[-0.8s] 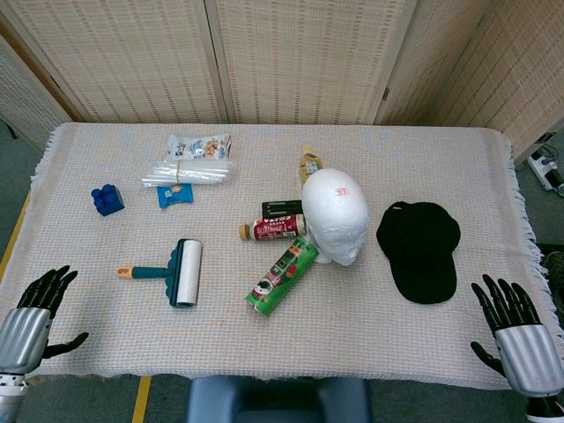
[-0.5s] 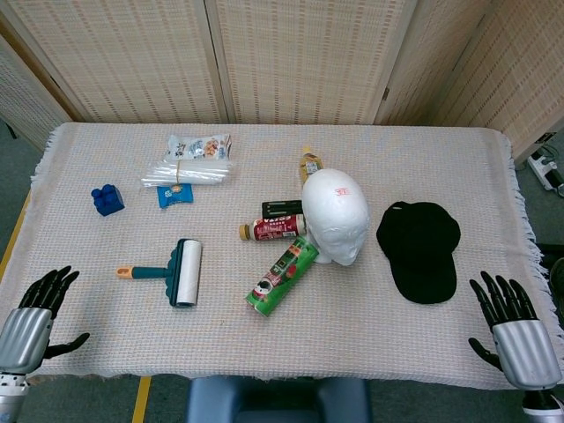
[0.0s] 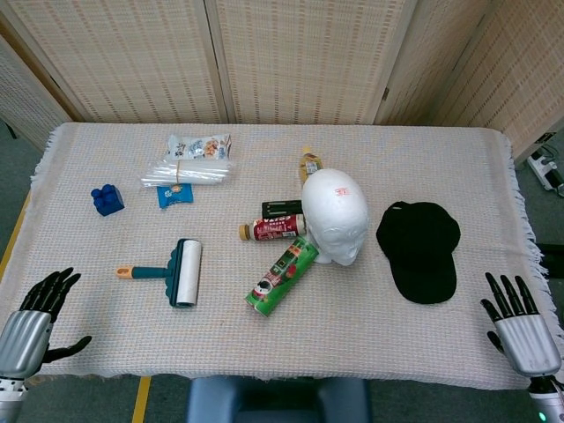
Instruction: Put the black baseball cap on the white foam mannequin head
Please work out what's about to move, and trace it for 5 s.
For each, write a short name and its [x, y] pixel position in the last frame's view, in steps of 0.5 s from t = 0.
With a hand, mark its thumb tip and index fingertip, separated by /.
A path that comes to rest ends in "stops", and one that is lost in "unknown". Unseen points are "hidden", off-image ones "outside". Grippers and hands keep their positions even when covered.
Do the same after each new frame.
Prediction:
black baseball cap: [420, 249] [420, 249] [420, 249] [420, 247] [417, 240] [419, 234] [429, 226] [430, 194] [402, 154] [346, 150] [333, 178]
left robot hand: [91, 338]/[80, 275] [86, 336]/[72, 273] [82, 333]/[68, 270] [76, 328]/[58, 265] [70, 325]/[48, 263] [67, 324]/[43, 262] [67, 325]/[44, 263] [71, 327]/[50, 265] [71, 325]/[51, 263] [67, 321]/[44, 259] [66, 320]/[44, 258]
right robot hand: [489, 333]/[482, 300] [442, 306]/[436, 281] [426, 296]/[418, 275] [423, 289]/[415, 268] [424, 281]/[416, 261] [429, 270]/[424, 251] [455, 249]/[460, 241] [472, 223]/[486, 216] [444, 187]/[458, 177] [390, 177]/[397, 164] [377, 204]/[379, 191]

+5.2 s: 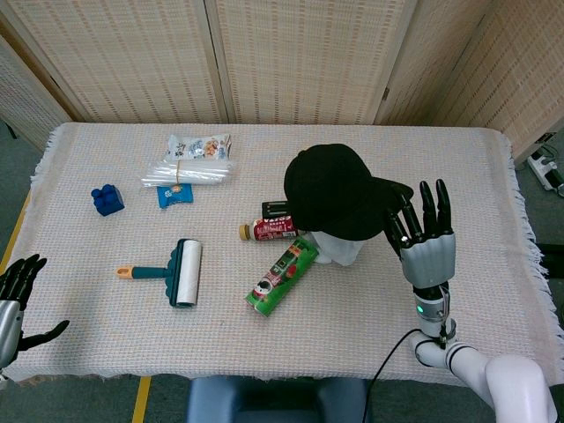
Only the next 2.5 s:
black baseball cap: [342, 192] [350, 212] [348, 219] stops
left robot hand: [68, 322]/[46, 259] [64, 322]/[41, 259] [63, 322]/[38, 258] [66, 321]/[42, 259] [70, 320]/[50, 258] [80, 323]/[67, 263]
right robot hand: [385, 220]/[388, 208] [392, 246]/[394, 235] [389, 258]/[390, 249] [406, 267]/[412, 236] [449, 293]/[461, 244] [491, 322]/[508, 259]

